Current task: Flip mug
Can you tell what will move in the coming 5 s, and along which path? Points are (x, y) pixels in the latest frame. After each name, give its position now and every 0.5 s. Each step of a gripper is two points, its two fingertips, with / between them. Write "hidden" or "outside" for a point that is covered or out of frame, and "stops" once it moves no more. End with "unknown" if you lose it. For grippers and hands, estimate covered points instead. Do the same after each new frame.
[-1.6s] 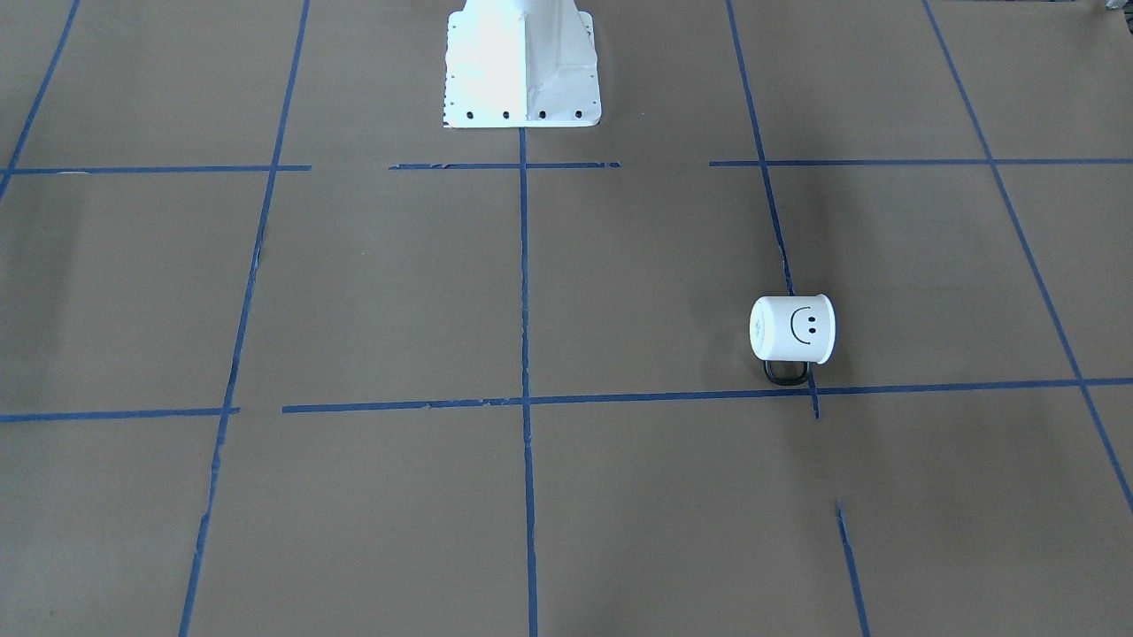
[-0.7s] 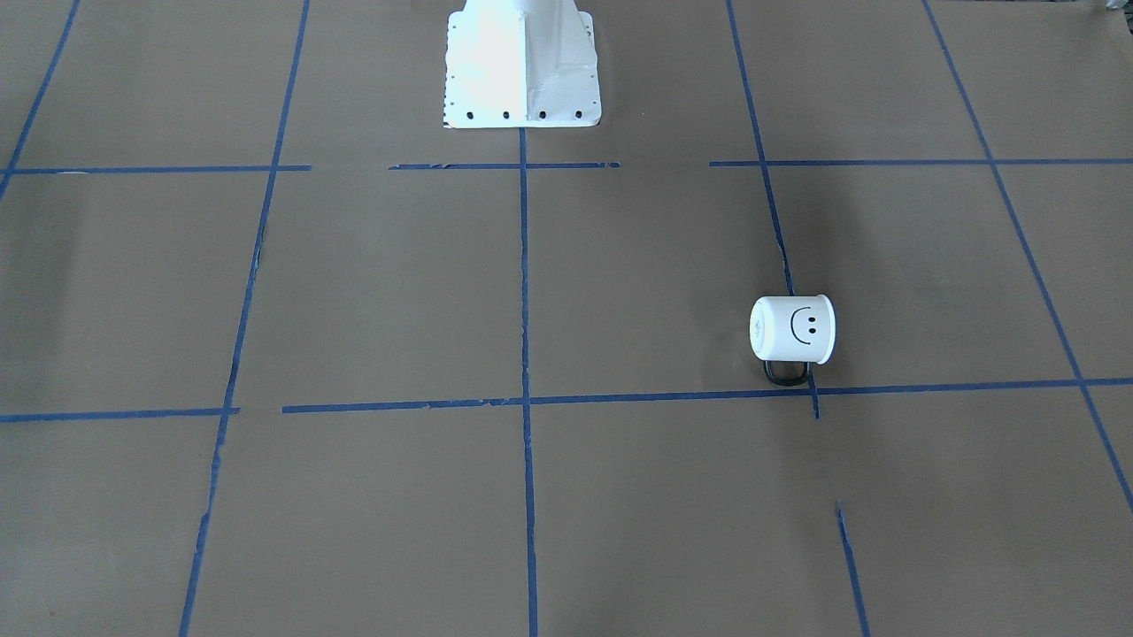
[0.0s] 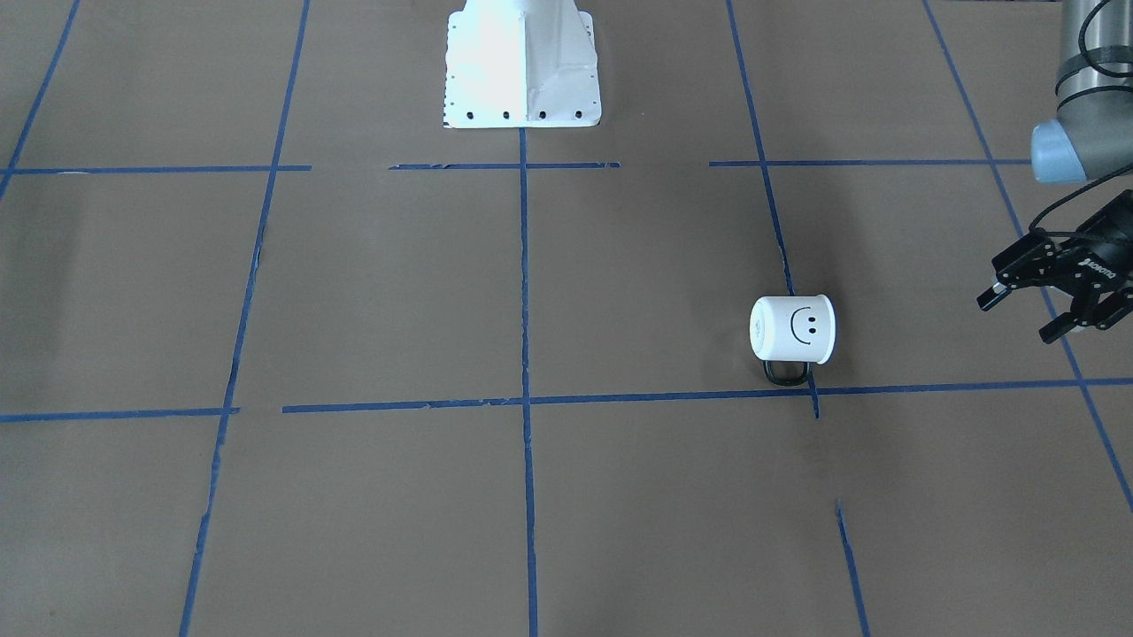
white smiley mug with black handle: (791, 331) (791, 331) (791, 331) (791, 331) (791, 331) (791, 331) (785, 324) (767, 304) (749, 285) (707, 282) (646, 297)
robot's left gripper: (1044, 337)/(985, 307) (955, 337)/(909, 317) (894, 325)/(860, 313) (852, 323)/(823, 312) (829, 331)/(803, 321) (815, 329)/(789, 321) (799, 327)/(783, 322) (769, 296)/(767, 296) (736, 268)/(734, 268) (676, 276)/(674, 276) (575, 287)/(571, 287)

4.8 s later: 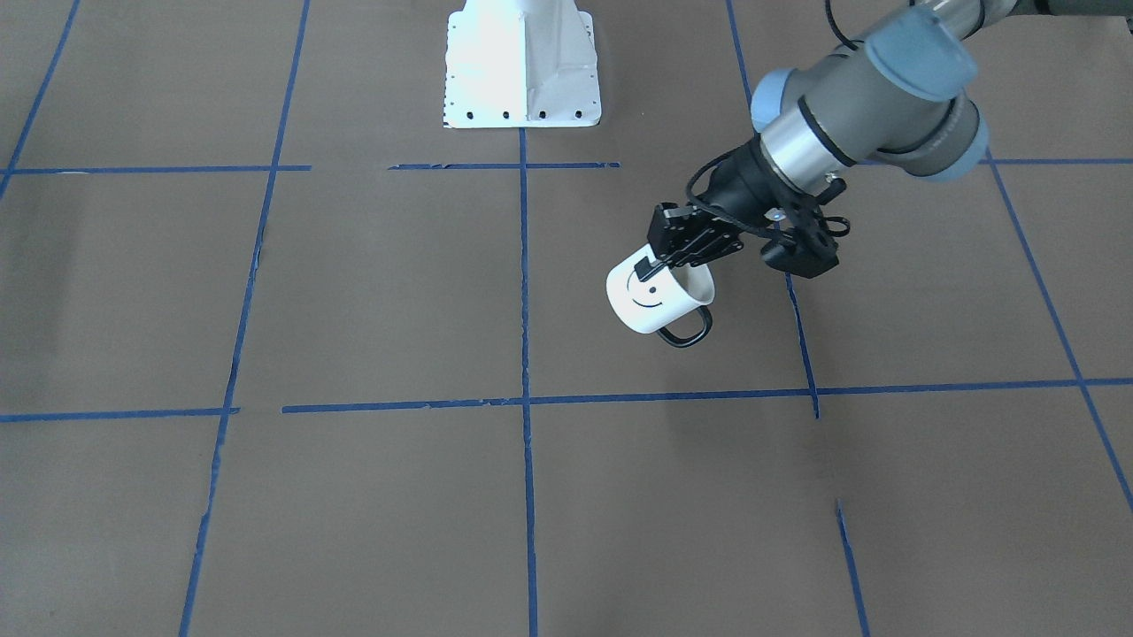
white smiley mug with black handle: (660, 294) (619, 302) (578, 311) (549, 313) (543, 303) (537, 293) (529, 284) stops
robot's left gripper: (611, 285)/(607, 285) (539, 293)/(535, 293) (516, 305)/(511, 304) (519, 310)/(515, 309) (516, 303)/(512, 302) (505, 282)/(501, 281) (503, 271)/(490, 267) (522, 264)/(462, 246) (582, 265)/(510, 244) (738, 294)/(659, 269) (985, 330)/(901, 303)

